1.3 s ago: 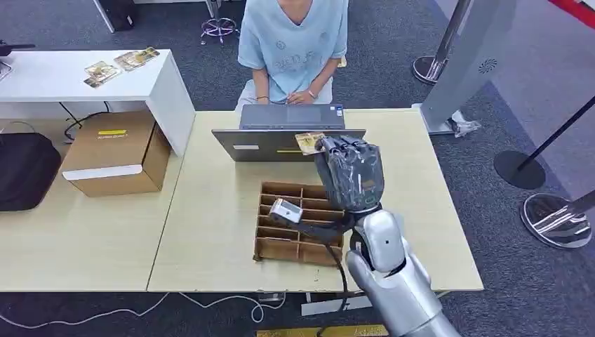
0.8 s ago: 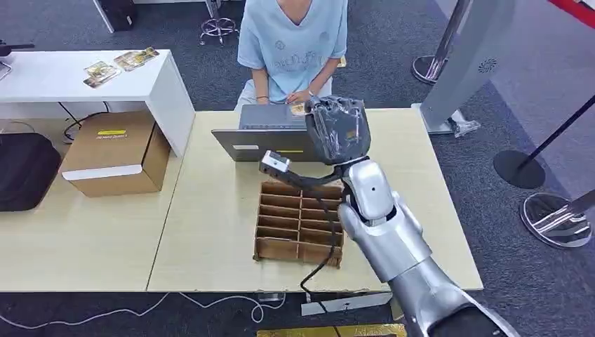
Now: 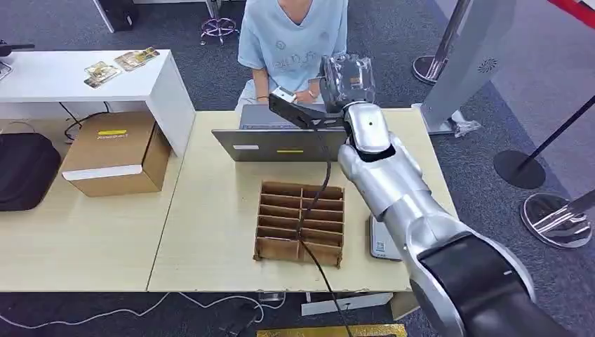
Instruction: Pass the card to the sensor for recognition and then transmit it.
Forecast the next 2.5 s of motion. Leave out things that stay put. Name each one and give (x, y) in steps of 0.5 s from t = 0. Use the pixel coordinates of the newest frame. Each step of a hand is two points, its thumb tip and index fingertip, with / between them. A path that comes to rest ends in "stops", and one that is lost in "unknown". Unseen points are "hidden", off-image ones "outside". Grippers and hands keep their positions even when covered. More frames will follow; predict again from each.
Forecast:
small yellow printed card: (322, 79) (330, 80) (331, 80) (329, 81) (323, 71) (311, 62)
robot hand: (324, 83)/(326, 75) (332, 84)/(335, 77) (333, 85)/(336, 77) (332, 85)/(335, 77) (334, 82)/(336, 55) (362, 69)/(362, 28)
human hand on the left: (270, 105)/(267, 112) (273, 90)/(266, 103) (289, 58)/(288, 71) (315, 72)/(315, 80) (316, 70)/(319, 76) (301, 62)/(309, 69)

